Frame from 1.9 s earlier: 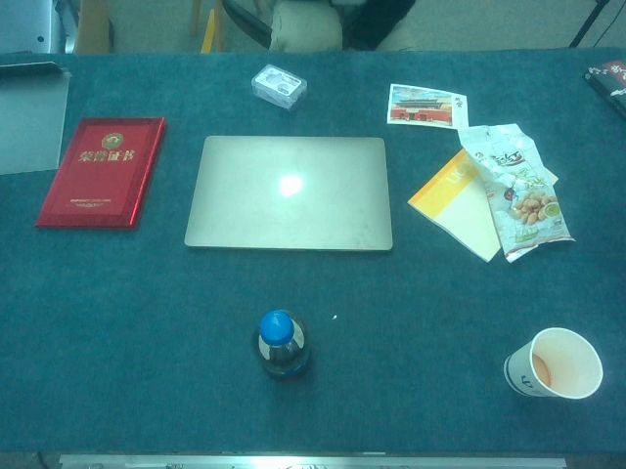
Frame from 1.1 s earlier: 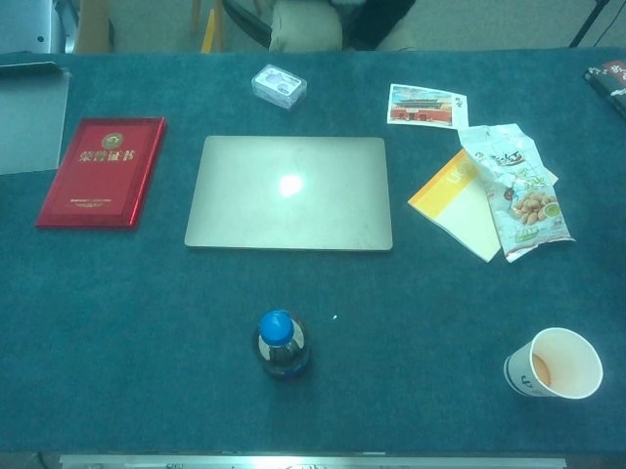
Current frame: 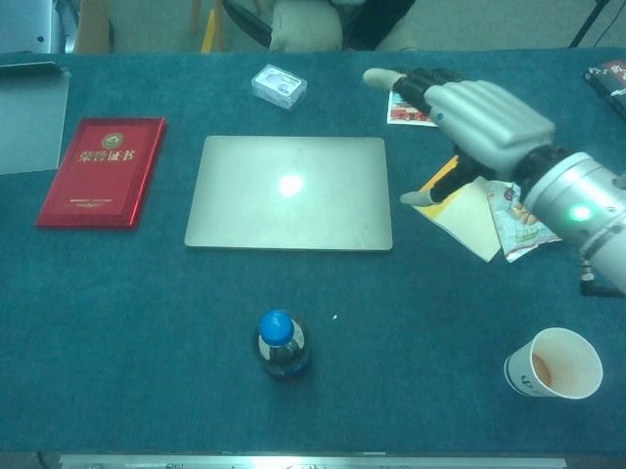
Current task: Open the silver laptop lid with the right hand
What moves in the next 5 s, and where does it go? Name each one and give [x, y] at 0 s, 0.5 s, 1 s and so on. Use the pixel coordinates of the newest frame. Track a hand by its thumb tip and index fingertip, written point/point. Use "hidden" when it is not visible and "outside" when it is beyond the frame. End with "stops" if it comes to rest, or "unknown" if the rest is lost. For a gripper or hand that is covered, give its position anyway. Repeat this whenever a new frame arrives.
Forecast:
silver laptop: [291, 192] [291, 192] [291, 192] [291, 192] [291, 192] [291, 191] [289, 183] [289, 175] [290, 169] stops
right robot hand: [403, 198]/[366, 76] [326, 228]/[279, 126] [288, 246]/[240, 154] [285, 253]/[238, 170] [280, 256]/[232, 173] [277, 253]/[231, 173] [271, 235]/[226, 166] [269, 211]/[223, 148] [271, 183]/[225, 116] [270, 160]/[222, 89] [272, 144]/[225, 71]

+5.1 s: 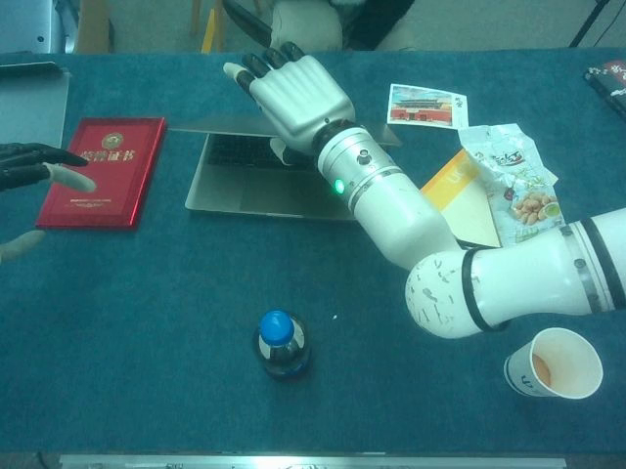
silver laptop: [291, 167] [291, 169] [291, 170] [291, 170] [291, 170] [292, 161] [292, 138] [294, 120] [295, 112] stops
left robot hand: [41, 234]/[93, 187] [115, 247]/[174, 199] [158, 251]/[212, 210] [173, 253]/[222, 217] [173, 258]/[222, 224] [173, 260]/[222, 225] [172, 259]/[220, 225] [171, 259]/[219, 225] [172, 260]/[220, 226] [167, 253]/[215, 217] [125, 225]/[168, 180]
right robot hand: [273, 142]/[226, 67] [271, 138]/[223, 63] [269, 134]/[219, 59] [269, 134]/[220, 60] [272, 140]/[225, 67] [284, 116]/[242, 45] [310, 70]/[274, 3] [343, 33]/[316, 0] [371, 12]/[349, 0] [374, 4]/[353, 0] [399, 20]/[385, 0]

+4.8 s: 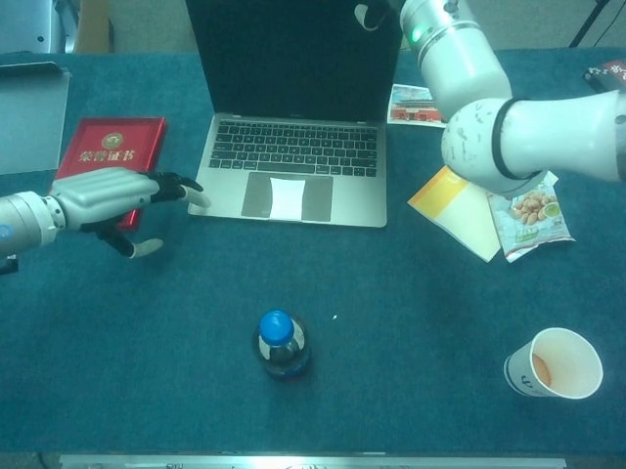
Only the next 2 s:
left robot hand: [160, 242]/[208, 204] [72, 198]/[108, 143] [20, 172]/[48, 106] outside outside
right robot hand: [359, 9]/[337, 0] [460, 36]/[457, 0] [538, 76]/[548, 0] [564, 123]/[575, 9] [561, 138]/[572, 21]

